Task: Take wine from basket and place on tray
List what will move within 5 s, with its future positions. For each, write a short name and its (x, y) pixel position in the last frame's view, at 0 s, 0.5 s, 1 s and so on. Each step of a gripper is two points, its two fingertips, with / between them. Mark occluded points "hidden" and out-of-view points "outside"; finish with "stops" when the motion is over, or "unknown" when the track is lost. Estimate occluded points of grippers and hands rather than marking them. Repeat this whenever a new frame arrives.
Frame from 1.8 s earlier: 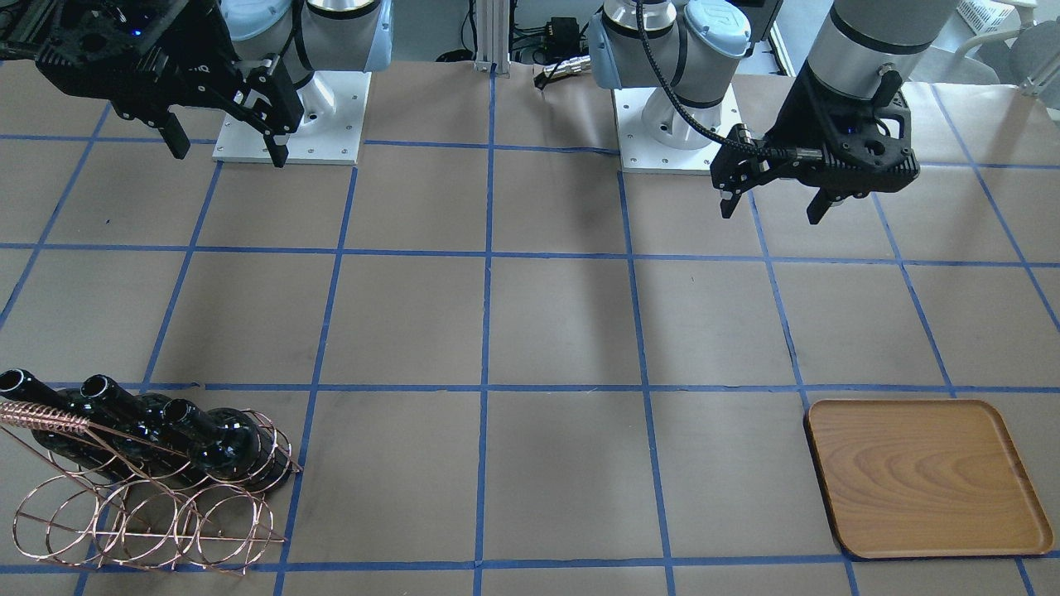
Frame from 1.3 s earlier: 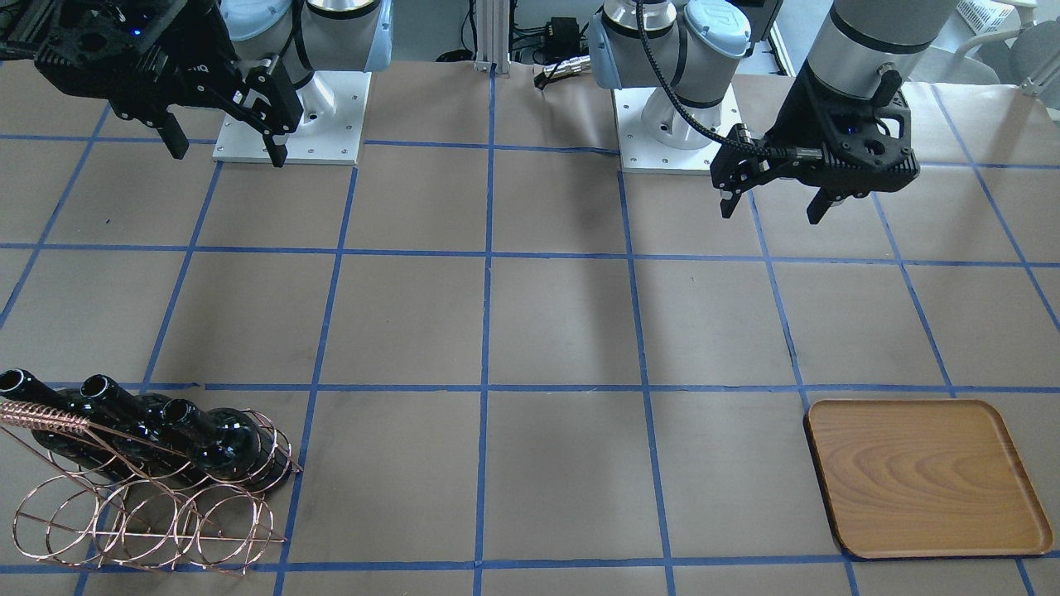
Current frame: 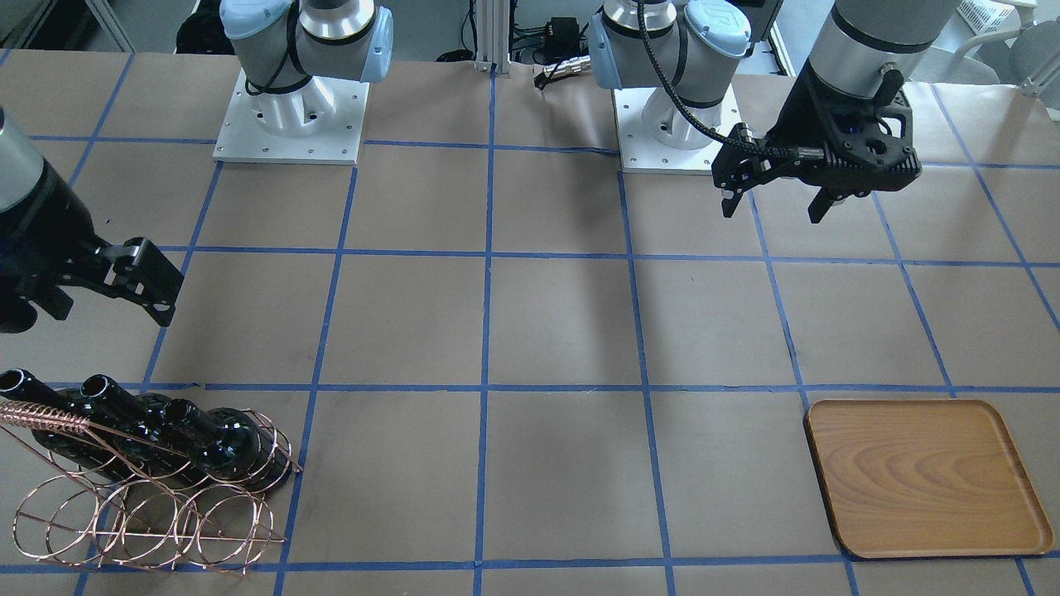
dark wine bottle: (159, 429) (159, 429) (159, 429) (159, 429) (159, 429) (157, 392) (155, 346) (192, 304) (325, 272) (416, 256) (502, 243)
robot's left gripper: (807, 218)/(728, 213) (806, 219)/(727, 214) (807, 219)/(728, 214) (807, 219)/(727, 213) (806, 221)/(726, 215) (806, 223)/(727, 218) (806, 224)/(727, 218) (807, 223)/(727, 218) (825, 225)/(746, 221) (865, 228)/(786, 219) (913, 232)/(835, 219)
robot's right gripper: (161, 315)/(64, 308) (132, 382)/(39, 376) (142, 395)/(55, 389) (138, 403)/(76, 398) (123, 404)/(92, 402) (96, 391)/(63, 389) (74, 310)/(38, 307) (145, 241)/(110, 237) (305, 217)/(276, 212) (450, 204)/(426, 196) (517, 201)/(494, 193)

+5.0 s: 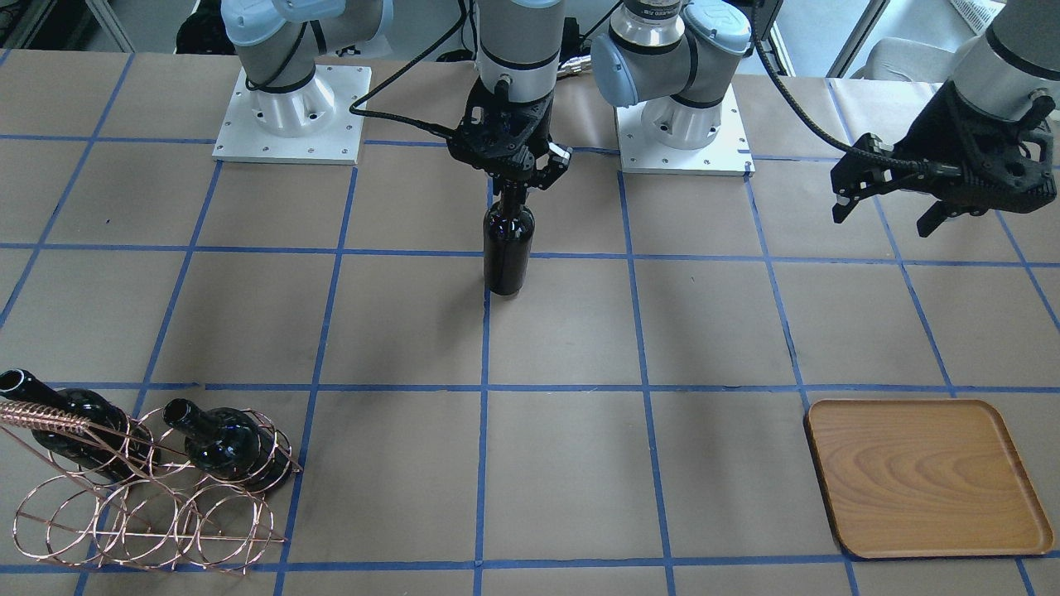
dark wine bottle: (508, 242) (517, 244) (526, 245) (533, 245) (533, 237) stops
robot's left gripper: (915, 232)/(837, 219) (924, 233)/(846, 221) (919, 232)/(841, 220) (918, 226)/(841, 219) (916, 223)/(838, 217) (906, 224)/(829, 218) (902, 225)/(825, 219) (897, 225)/(820, 218) (870, 224)/(792, 217) (792, 211)/(712, 203) (653, 174)/(576, 163)
robot's right gripper: (518, 201)/(496, 194) (528, 199)/(506, 192) (535, 195)/(513, 188) (548, 205)/(527, 196) (549, 197)/(528, 189) (549, 192)/(527, 184) (556, 194)/(522, 181) (570, 185)/(508, 165) (536, 171)/(465, 160) (397, 141)/(313, 137) (275, 128)/(182, 129)

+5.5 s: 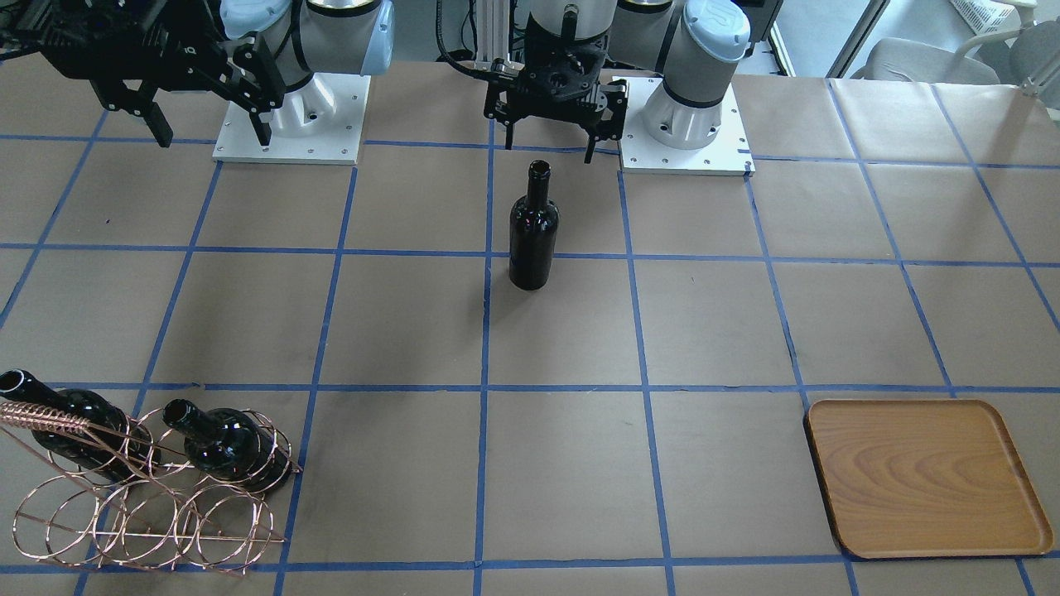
dark wine bottle: (533, 235) (533, 235) (533, 235) (533, 236) (532, 237) (612, 273) (712, 319) (816, 364) (928, 407) (964, 433) (971, 446)
robot's left gripper: (584, 160)/(512, 148) (568, 178)/(505, 166) (566, 184)/(509, 174) (560, 187)/(516, 179) (549, 187)/(527, 184) (577, 199)/(553, 195) (707, 251)/(679, 249) (880, 305)/(850, 303) (1009, 355)/(980, 353) (1046, 389)/(1018, 387) (1049, 411)/(1021, 409)
robot's right gripper: (262, 144)/(170, 144) (260, 207)/(169, 208) (241, 227)/(143, 226) (239, 217)/(139, 216) (250, 200)/(153, 200) (258, 184)/(165, 180) (262, 183)/(171, 176) stops

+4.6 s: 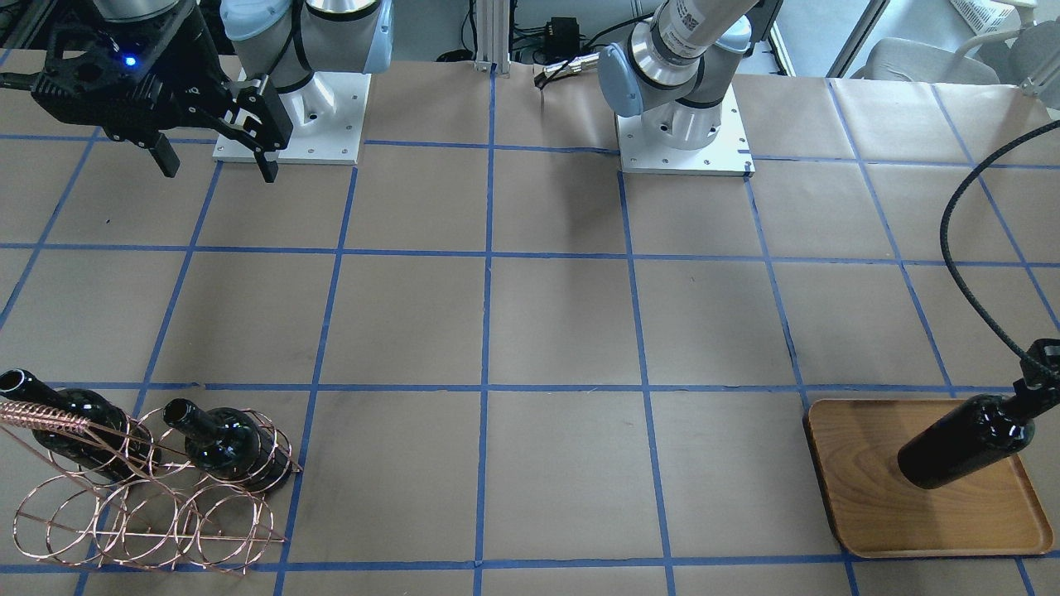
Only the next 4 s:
dark wine bottle: (971, 439) (971, 449) (971, 458) stops
robot's left gripper: (1049, 395)/(1021, 393) (1048, 414)/(1021, 412) (1044, 417)/(1016, 415) outside/(1001, 390) outside/(985, 297) (975, 235)/(893, 238) (844, 200)/(760, 202) (782, 174)/(696, 168) (776, 173)/(691, 167)

